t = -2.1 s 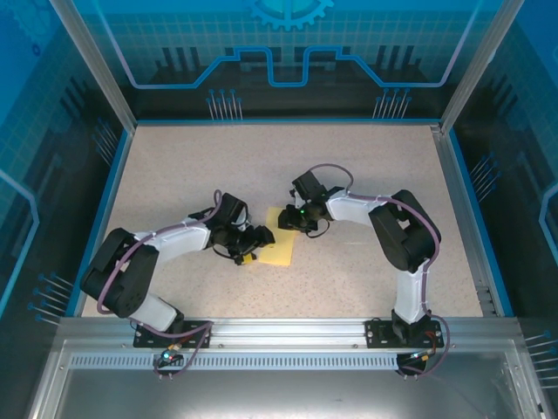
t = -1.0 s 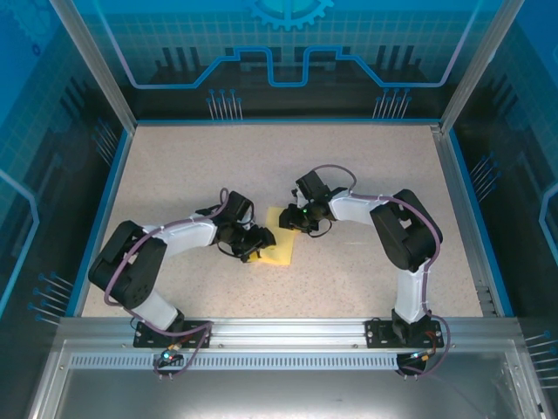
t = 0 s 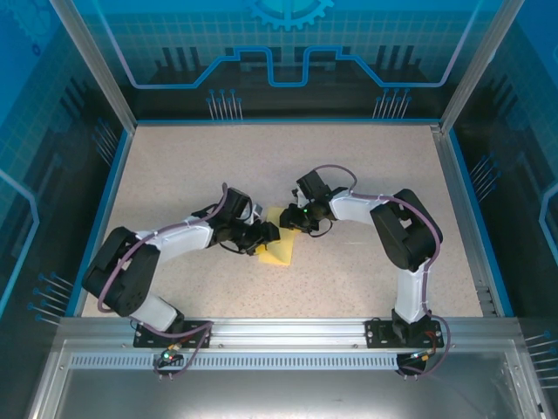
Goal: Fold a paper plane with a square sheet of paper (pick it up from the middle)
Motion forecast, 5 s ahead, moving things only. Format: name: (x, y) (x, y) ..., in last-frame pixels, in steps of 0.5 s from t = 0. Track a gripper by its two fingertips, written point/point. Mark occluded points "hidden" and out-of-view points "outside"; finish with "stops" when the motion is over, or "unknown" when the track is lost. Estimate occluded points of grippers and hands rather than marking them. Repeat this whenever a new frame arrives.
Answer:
robot's left gripper: (269, 248)/(280, 241) (276, 246)/(282, 242) (278, 243)/(280, 242) (278, 243)/(279, 242) (279, 242)/(279, 242) (280, 241)/(281, 240) (282, 239)/(282, 239) (282, 239)/(283, 239) (282, 241)/(282, 241) stops
robot's right gripper: (282, 227)/(290, 229) (282, 227)/(290, 229) (287, 230)/(292, 231) (284, 239)/(290, 240) (283, 240)/(284, 240) (289, 240)/(290, 240) stops

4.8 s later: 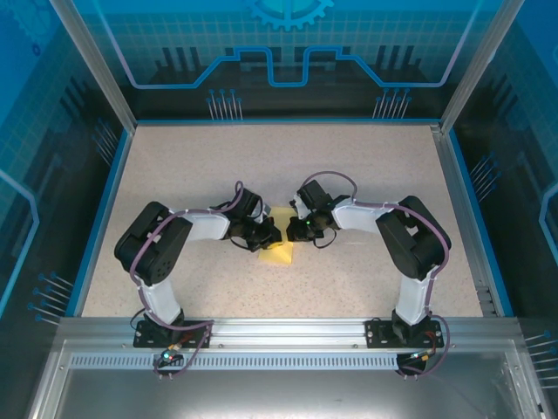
robot's left gripper: (281, 243)/(282, 243) (281, 244)/(282, 244) (281, 244)/(281, 244) (281, 244)/(281, 244) (281, 244)/(281, 244) (280, 244)/(281, 244) (273, 239)/(274, 238) (267, 237)/(268, 236) (265, 226)/(266, 226) (274, 238)/(274, 237) (273, 240)/(274, 240)

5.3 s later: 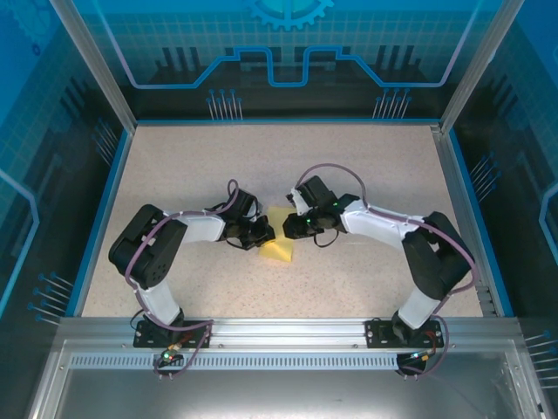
robot's left gripper: (273, 240)/(274, 240) (273, 240)/(274, 240) (273, 240)/(274, 240) (273, 240)/(274, 240) (273, 240)/(274, 240) (273, 240)/(274, 240) (274, 240)/(274, 239) (274, 240)/(275, 239) (274, 240)/(275, 239) (274, 242)/(275, 241) (283, 249)/(283, 248)
robot's right gripper: (286, 233)/(289, 232) (283, 252)/(285, 252) (283, 254)/(285, 254) (285, 258)/(287, 258) (289, 261)/(291, 261) (278, 249)/(280, 249) (280, 253)/(282, 253) (294, 265)/(296, 265) (289, 259)/(290, 258) stops

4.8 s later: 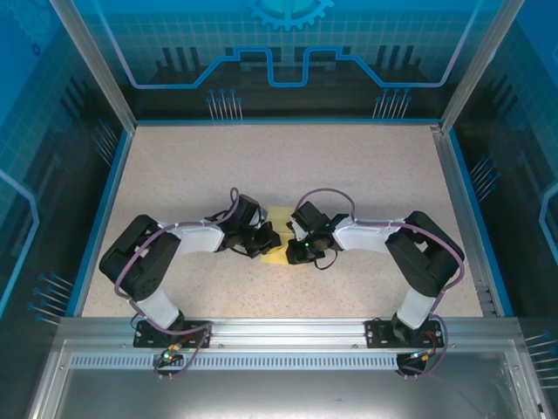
robot's left gripper: (280, 246)/(281, 246) (283, 253)/(283, 253) (279, 249)/(280, 248) (278, 246)/(279, 245) (270, 235)/(271, 235) (264, 228)/(265, 228) (279, 238)/(280, 238) (278, 241)/(279, 240) (271, 231)/(272, 230) (262, 222)/(264, 220) (258, 226)/(264, 220)
robot's right gripper: (290, 260)/(292, 260) (290, 260)/(292, 260) (290, 260)/(292, 260) (290, 260)/(291, 260) (290, 260)/(291, 260) (290, 260)/(291, 260) (290, 260)/(291, 260) (290, 261)/(291, 260) (290, 261)/(291, 260) (290, 260)/(291, 260) (283, 229)/(292, 228)

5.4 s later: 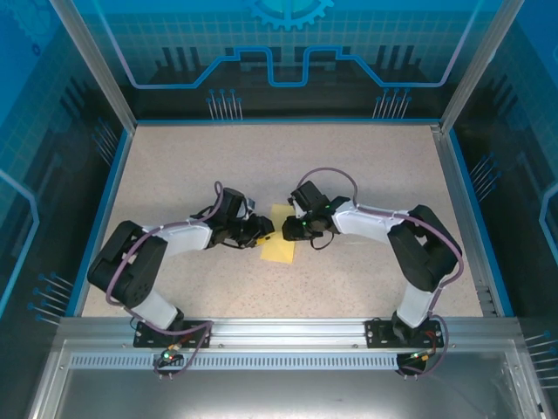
yellow folded paper: (280, 234) (281, 233) (281, 233) (281, 233) (281, 233) (281, 233) (281, 233) (281, 233) (282, 233) (277, 222) (237, 209)
robot's left gripper: (268, 237)/(275, 232) (269, 240)/(276, 234) (269, 242)/(277, 235) (272, 239)/(279, 233) (270, 240)/(277, 234) (271, 239)/(278, 233) (273, 237)/(278, 232) (273, 234)/(278, 231) (278, 231)/(279, 230) (272, 219)/(272, 219) (245, 196)/(246, 196)
robot's right gripper: (286, 235)/(293, 234) (290, 234)/(296, 234) (290, 234)/(297, 234) (290, 234)/(297, 235) (291, 234)/(297, 234) (291, 234)/(297, 235) (291, 234)/(297, 235) (291, 234)/(297, 234) (291, 234)/(297, 234) (313, 200)/(333, 203) (335, 210)/(362, 215)

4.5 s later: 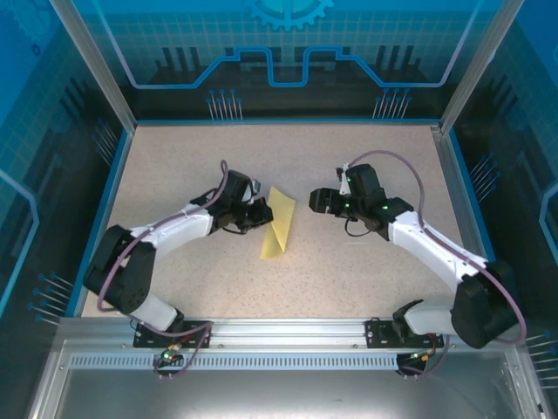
yellow folded paper: (277, 222) (237, 209) (242, 211) (253, 212) (263, 213) (271, 217) (273, 218) (275, 225) (278, 232) stops
robot's left gripper: (271, 219)/(272, 218) (245, 196)/(246, 196) (264, 212)/(265, 212) (274, 222)/(282, 226) (285, 223)/(297, 227) (263, 205)/(280, 202) (265, 217)/(273, 214) (267, 223)/(274, 217) (274, 231)/(282, 226) (266, 232)/(273, 228) (263, 232)/(270, 228)
robot's right gripper: (313, 200)/(333, 203) (336, 210)/(363, 215) (354, 212)/(381, 220) (358, 216)/(385, 226) (357, 216)/(383, 226) (326, 224)/(352, 231) (296, 231)/(322, 234) (291, 231)/(317, 235) (295, 242)/(320, 246) (289, 250)/(310, 256) (275, 254)/(293, 260)

